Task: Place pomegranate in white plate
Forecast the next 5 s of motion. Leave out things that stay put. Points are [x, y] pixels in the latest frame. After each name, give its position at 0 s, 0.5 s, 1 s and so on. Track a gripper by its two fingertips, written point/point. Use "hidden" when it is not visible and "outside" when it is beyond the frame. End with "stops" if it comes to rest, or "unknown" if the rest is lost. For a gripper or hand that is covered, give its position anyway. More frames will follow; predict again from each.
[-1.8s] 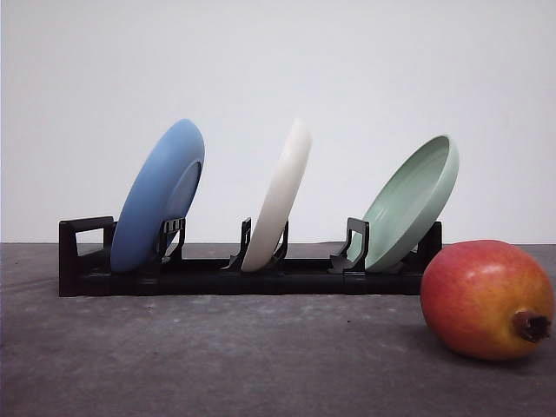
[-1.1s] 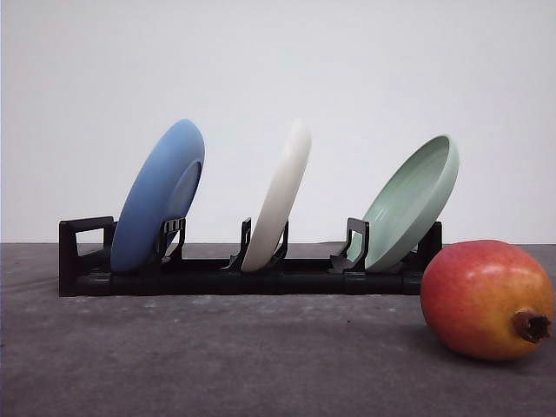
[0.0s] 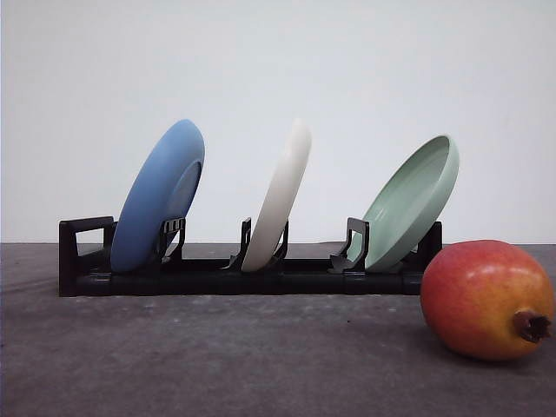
white plate: [278, 196] [278, 196] [278, 196] [278, 196] [278, 196] [276, 141] [202, 83] [163, 142] [179, 271] [187, 340] [189, 348]
robot's left gripper: outside [183, 97]/[219, 50] [296, 130]/[338, 101] [303, 151]/[328, 137] [314, 164]/[319, 161] [315, 134]/[315, 134] outside [209, 40]/[209, 40] [270, 303]/[270, 303] [249, 336]/[303, 401] [194, 94]/[260, 79]
robot's right gripper: outside outside outside outside outside outside outside outside outside outside [465, 31]/[505, 87]

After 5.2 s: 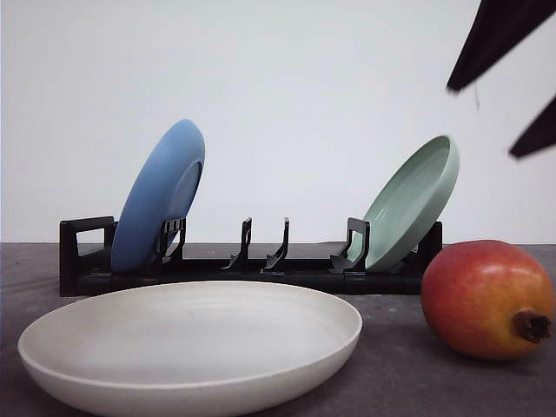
red pomegranate: [487, 300] [487, 300] [389, 259] [267, 208] [245, 253] [223, 298] stops
robot's right gripper: [447, 103]/[498, 156] [445, 212]/[511, 247] [446, 318]/[489, 334] [229, 221]/[272, 241] [151, 320]/[237, 338] [221, 181]/[296, 221] outside outside stops

